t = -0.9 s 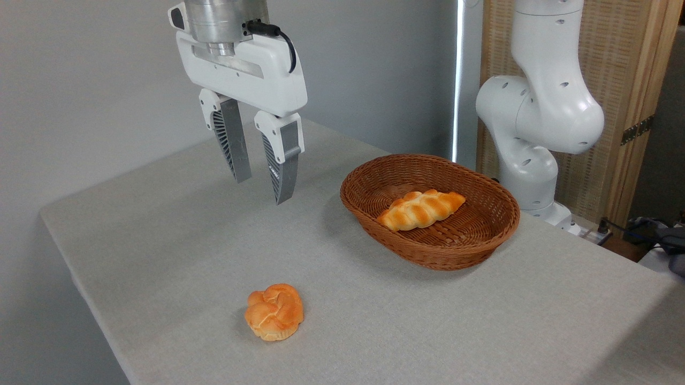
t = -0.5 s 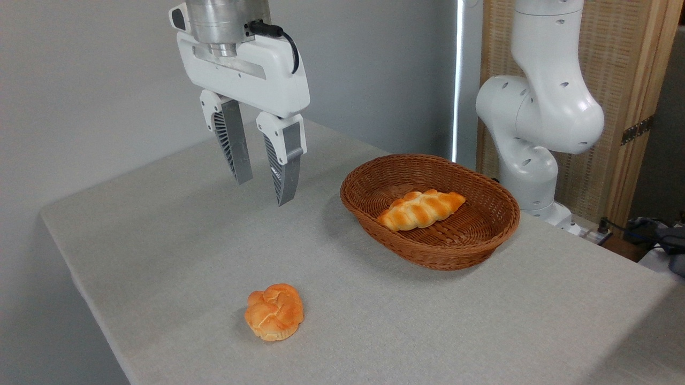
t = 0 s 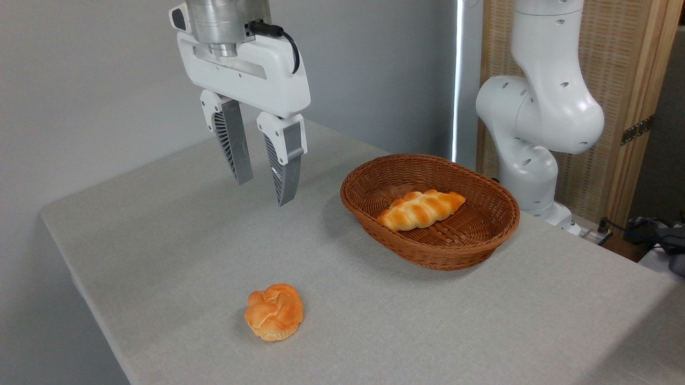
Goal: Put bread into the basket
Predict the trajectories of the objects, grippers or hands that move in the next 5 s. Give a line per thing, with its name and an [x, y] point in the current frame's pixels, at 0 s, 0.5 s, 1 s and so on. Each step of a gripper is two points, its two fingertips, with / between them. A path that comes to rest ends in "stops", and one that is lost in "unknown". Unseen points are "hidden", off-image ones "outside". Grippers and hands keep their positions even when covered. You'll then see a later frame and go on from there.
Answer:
round orange bread bun: [274, 312] [274, 312] [274, 312] [273, 312] [269, 308] [264, 304] [264, 304] [255, 292] [270, 221] [365, 171] [417, 173]
white gripper with gray fingers: [245, 182]/[286, 202] [253, 200]/[293, 220] [256, 249]/[292, 271] [259, 280]/[288, 306] [261, 286]/[285, 311] [263, 292]/[282, 317] [265, 296]/[280, 316] [255, 284]/[270, 300] [269, 216]/[287, 229] [365, 168]/[381, 180] [417, 172]/[428, 185]

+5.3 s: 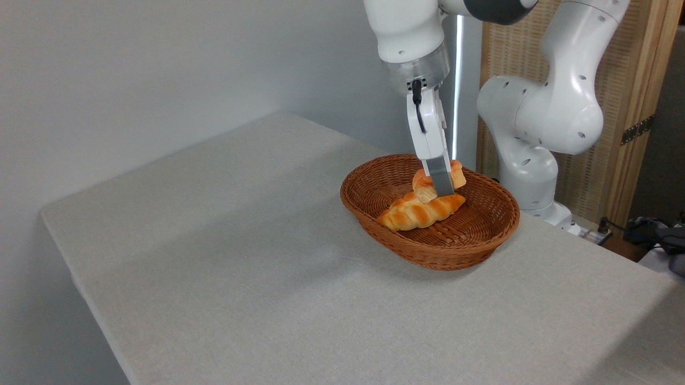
round orange bread bun: [439, 181] [438, 182] [445, 198] [455, 223] stops
white gripper with gray fingers: [439, 181]/[446, 195] [437, 178]/[445, 200] [436, 176]/[446, 202] [416, 163]/[428, 193] [356, 140]/[376, 168] [267, 151]/[298, 178] [230, 162]/[263, 189] [236, 160]/[271, 186] [249, 158]/[285, 182] [255, 161]/[291, 183] [255, 161]/[291, 183]

